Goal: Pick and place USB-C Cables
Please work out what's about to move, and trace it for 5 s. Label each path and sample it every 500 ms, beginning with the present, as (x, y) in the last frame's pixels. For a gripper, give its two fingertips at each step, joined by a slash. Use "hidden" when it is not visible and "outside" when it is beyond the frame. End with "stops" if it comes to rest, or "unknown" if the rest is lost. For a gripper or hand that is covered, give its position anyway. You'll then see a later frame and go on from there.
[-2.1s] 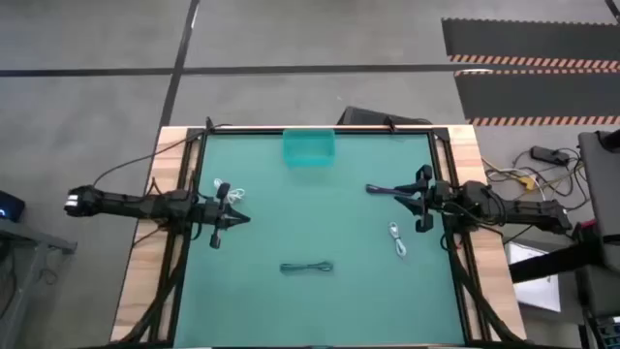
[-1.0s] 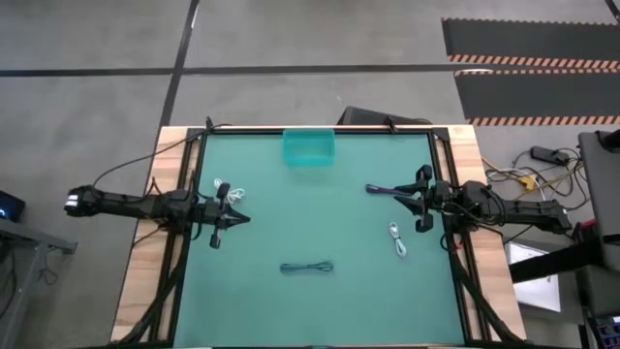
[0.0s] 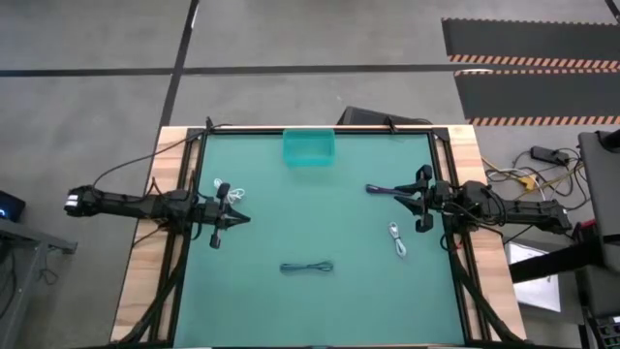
robot's left gripper: (251, 222)/(251, 222) (251, 222)/(250, 222) (251, 222)/(251, 222) (251, 222)/(251, 222) (244, 210)/(244, 210) (236, 204)/(236, 204) (217, 193)/(217, 193) stops
robot's right gripper: (390, 200)/(390, 193) (390, 200)/(390, 193) (390, 200)/(390, 193) (390, 200)/(390, 193) (390, 200)/(390, 193) (390, 199)/(390, 193) (396, 193)/(395, 188) (393, 187)/(393, 182) (380, 185)/(380, 181) (371, 192)/(373, 188) (381, 205)/(385, 201)

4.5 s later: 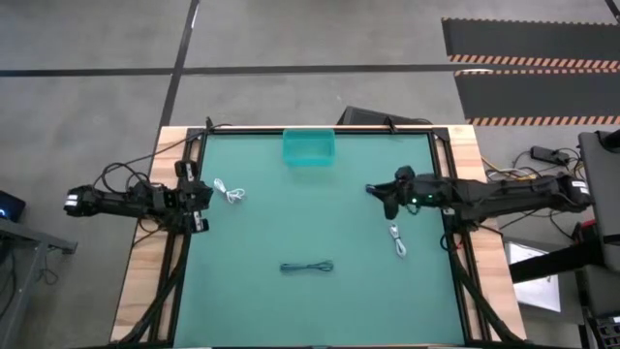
white coiled cable: (397, 239) (397, 239) (397, 239) (397, 239) (397, 239) (398, 239) (398, 238) (396, 236) (369, 204) (350, 191) (338, 187)
robot's right gripper: (371, 192)/(373, 188) (381, 205)/(385, 201) (385, 227)/(390, 224) (397, 241)/(402, 238) (395, 241)/(400, 238) (396, 242)/(400, 239) (396, 241)/(398, 240) (390, 234)/(391, 233) (362, 211)/(363, 209) (344, 194)/(345, 192) (333, 190)/(334, 187)

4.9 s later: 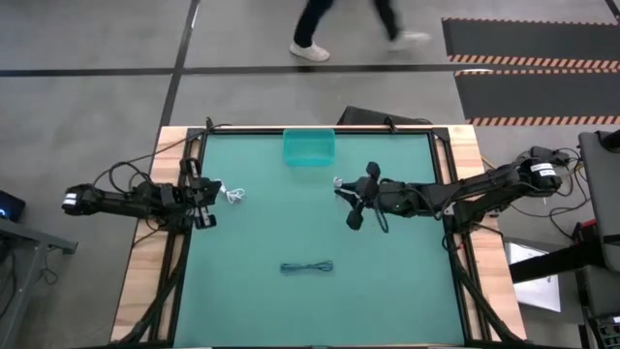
white coiled cable: (338, 188) (337, 184) (336, 181) (335, 181) (334, 183) (333, 183) (333, 183) (333, 184) (335, 185) (328, 166) (321, 148)
robot's left gripper: (226, 185)/(226, 185) (234, 184)/(234, 184) (240, 182)/(240, 182) (289, 190)/(289, 191) (315, 185)/(316, 190) (333, 184)/(336, 198) (336, 181)/(338, 194) (337, 189)/(337, 189) (335, 188)/(335, 188) (316, 169)/(316, 169) (305, 146)/(305, 147)
robot's right gripper: (334, 190)/(335, 188) (331, 185)/(331, 183) (331, 180)/(332, 177) (331, 180)/(332, 177) (331, 183)/(331, 181) (331, 184)/(331, 181) (331, 184)/(331, 181) (330, 186)/(331, 179) (340, 184)/(342, 172) (353, 185)/(354, 174) (359, 186)/(360, 176)

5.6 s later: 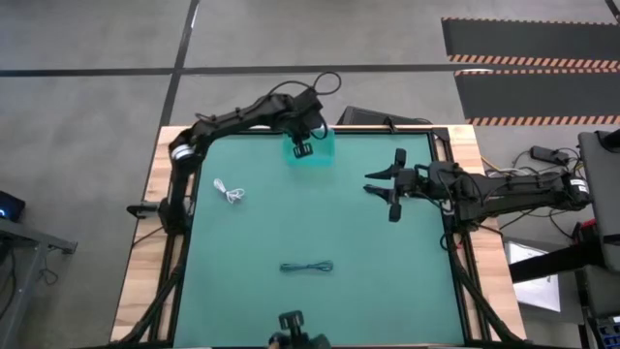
white coiled cable: (314, 130) (313, 134) (313, 134) (313, 135) (313, 136) (312, 139) (311, 142) (311, 143) (310, 149) stops
robot's left gripper: (305, 133)/(306, 134) (303, 139)/(303, 139) (304, 139)/(304, 139) (305, 139)/(305, 139) (305, 141)/(305, 141) (304, 143)/(304, 144) (304, 144)/(304, 145) (304, 144)/(304, 145) (303, 141)/(305, 147) (309, 131)/(310, 138) (314, 153)/(315, 161)

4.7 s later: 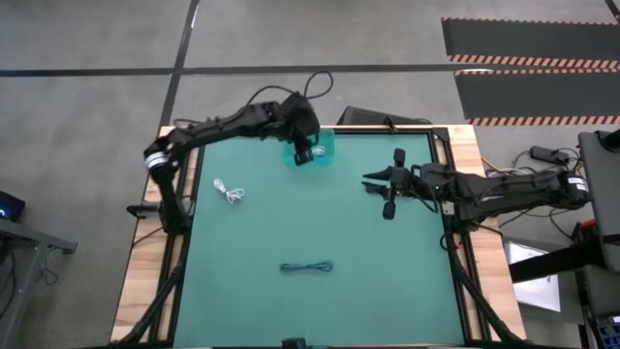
dark purple coiled cable: (389, 190) (389, 190) hidden (389, 190) (389, 190) (389, 190) (388, 191) (385, 191) (372, 186) (354, 181) (340, 174)
robot's left gripper: (313, 135)/(314, 143) (311, 162)/(312, 170) (305, 168)/(307, 176) stops
robot's right gripper: (362, 182)/(362, 178) (358, 183)/(359, 180) (361, 184)/(362, 182) (372, 186)/(373, 183) (378, 195)/(379, 187) (377, 193)/(379, 186) (377, 193)/(378, 190) (376, 190)/(376, 190) (363, 184)/(363, 184) (344, 179)/(344, 179) (333, 169)/(333, 169)

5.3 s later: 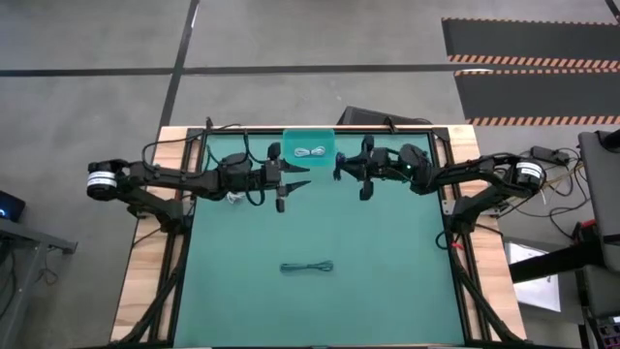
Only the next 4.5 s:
dark purple coiled cable: (338, 167) (333, 167) (330, 169) (331, 169) (328, 168) (323, 166) (318, 164) (305, 163) (299, 161) (309, 139)
robot's left gripper: (310, 170)/(311, 180) (318, 170)/(319, 179) (329, 168)/(331, 176) (332, 167)/(334, 174) (333, 170)/(333, 171) (331, 171)/(331, 172) (317, 167)/(317, 168) (299, 167)/(299, 168) (296, 162)/(296, 163) (308, 140)/(308, 141)
robot's right gripper: (337, 163)/(337, 163) (332, 163)/(332, 163) (330, 166)/(330, 166) (330, 166)/(330, 166) (330, 168)/(330, 165) (332, 168)/(332, 160) (347, 172)/(347, 163) (353, 178)/(352, 169) stops

